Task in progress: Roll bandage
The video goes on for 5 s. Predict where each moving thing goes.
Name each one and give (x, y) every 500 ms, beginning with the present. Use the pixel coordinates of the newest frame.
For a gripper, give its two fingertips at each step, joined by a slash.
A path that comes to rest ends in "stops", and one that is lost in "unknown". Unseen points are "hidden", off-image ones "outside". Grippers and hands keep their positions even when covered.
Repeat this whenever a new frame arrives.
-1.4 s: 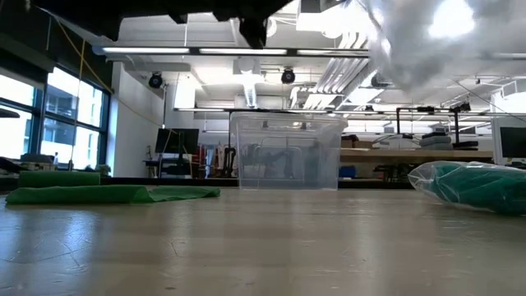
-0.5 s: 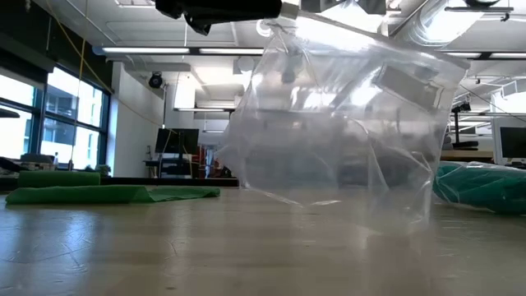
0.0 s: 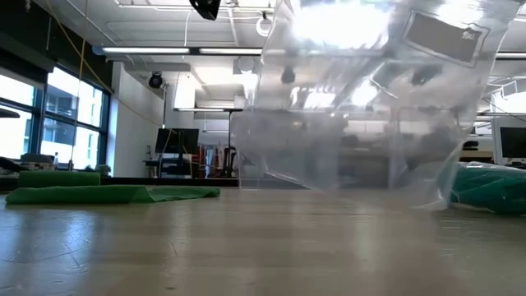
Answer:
clear plastic zip bag: (374, 95) (373, 97) (372, 99) (372, 101) (379, 94) (382, 90) (370, 100) (363, 100) (355, 99) (349, 99) (347, 103)
robot's right gripper: outside outside/(297, 4) outside (363, 5)/(363, 7) outside outside outside/(367, 17) outside/(376, 10) (372, 8)/(369, 27) (380, 64)/(376, 70) (381, 42)/(381, 42)

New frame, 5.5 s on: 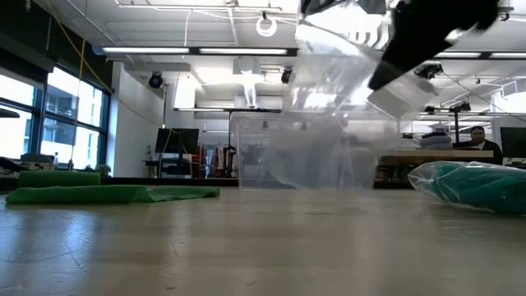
clear plastic zip bag: (345, 107) (364, 129) (374, 155) (348, 196) (337, 212) stops
green bandage strip: (103, 190) (103, 190) (103, 190) (103, 190) (115, 174) (136, 148) (156, 122) (167, 115) (174, 117) (192, 106) (213, 99)
robot's left gripper: outside (160, 52)/(164, 40) (91, 125)/(101, 126) (65, 154)/(73, 161) (56, 184)/(60, 189) (95, 143)/(95, 146) (147, 44)/(144, 45) (169, 55)/(163, 63) (186, 31)/(180, 37) (191, 21)/(184, 24) (188, 7)/(180, 12)
robot's right gripper: (372, 98)/(372, 98) (373, 154)/(373, 152) (388, 105)/(384, 99) (415, 0)/(399, 16) (402, 33)/(393, 38) (395, 72)/(382, 68) outside outside outside/(212, 4) outside (199, 0)/(202, 3)

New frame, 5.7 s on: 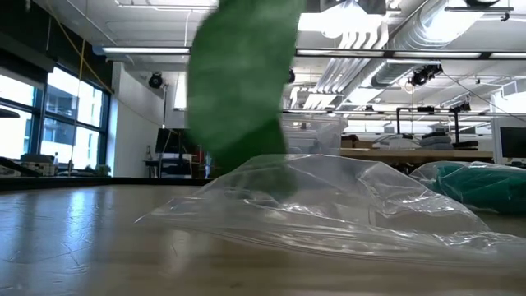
clear plastic zip bag: (337, 212) (340, 213) (339, 214) (339, 214) (339, 214) (339, 214) (342, 214) (347, 216) stops
green bandage strip: (243, 90) (257, 94) (260, 87) (286, 58) (264, 55) (196, 61) (183, 82) (253, 123) (273, 117) (267, 117) (265, 117)
robot's left gripper: outside outside outside outside outside outside (184, 26)/outside (199, 57)/(178, 35) outside outside outside

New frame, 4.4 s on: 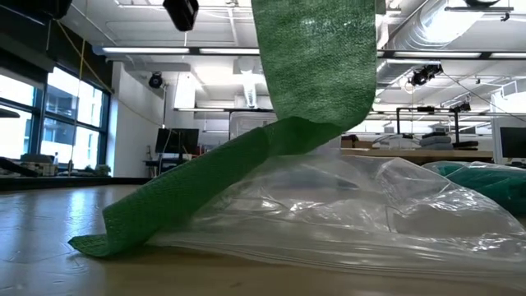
green bandage strip: (267, 117) (266, 117) (264, 117) (258, 117) (252, 117) (245, 119) (230, 125) (216, 132) (216, 136) (217, 133) (213, 131)

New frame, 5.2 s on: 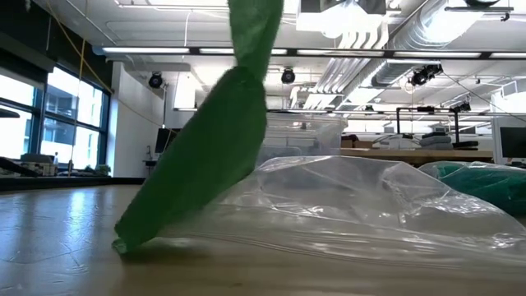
clear plastic zip bag: (355, 215) (363, 215) (365, 216) (367, 216) (369, 216) (371, 216) (372, 216) (371, 216) (370, 215) (372, 215) (375, 215)
green bandage strip: (211, 130) (229, 123) (238, 124) (244, 124) (246, 123) (250, 119) (244, 116) (228, 113) (217, 109) (205, 101) (188, 90)

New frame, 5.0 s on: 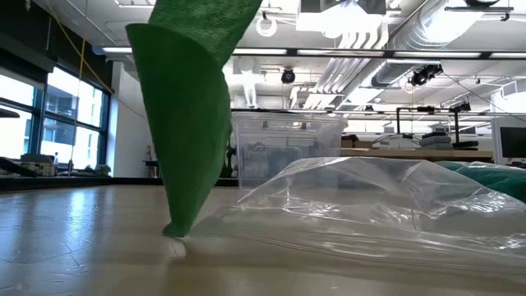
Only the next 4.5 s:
green bandage strip: (188, 90) (222, 94) (256, 97) (285, 100) (291, 100) (292, 91) (295, 62) (306, 73) (322, 85) (345, 99)

